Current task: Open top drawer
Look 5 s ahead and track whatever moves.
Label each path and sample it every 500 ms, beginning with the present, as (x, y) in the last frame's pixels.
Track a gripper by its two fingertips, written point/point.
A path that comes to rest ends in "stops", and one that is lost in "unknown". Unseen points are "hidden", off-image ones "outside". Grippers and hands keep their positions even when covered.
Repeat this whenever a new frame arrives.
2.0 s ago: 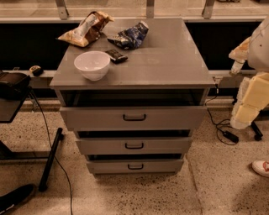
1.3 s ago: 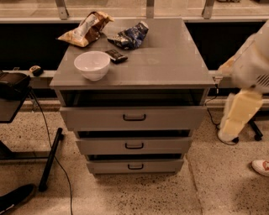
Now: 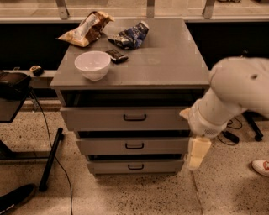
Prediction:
robot gripper: (192, 168)/(180, 113) (188, 172)/(181, 119) (186, 168)/(181, 116) (179, 156)/(179, 108) (174, 145)/(175, 100) (170, 138)/(170, 101) (166, 131)/(166, 102) (167, 135)/(166, 106) (167, 145)/(166, 106) (170, 149)/(167, 106) (170, 148)/(167, 104)

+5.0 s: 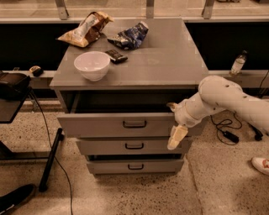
grey drawer with black handle: (134, 114) (134, 114) (134, 116) (134, 117) (134, 122) (134, 126) (134, 128) (134, 130) (134, 133) (134, 136) (134, 139)
robot gripper: (170, 148)/(167, 104) (166, 146)/(163, 108) (163, 146)/(158, 113) (162, 147)/(157, 116) (164, 149)/(157, 125) (169, 155)/(161, 129) (177, 168)/(164, 123) (174, 166)/(165, 132) (172, 164)/(165, 141) (171, 161)/(165, 145) (172, 158)/(163, 141)

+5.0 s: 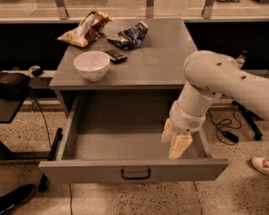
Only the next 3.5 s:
grey drawer with black handle: (134, 139) (134, 139) (134, 139) (134, 139) (135, 141) (135, 144) (135, 147) (135, 147)
robot gripper: (172, 158)/(163, 141) (167, 144)/(162, 134) (164, 144)/(161, 138) (163, 151)/(160, 147) (162, 160)/(160, 157) (164, 165)/(161, 162) (167, 160)/(165, 157) (168, 147)/(166, 144)

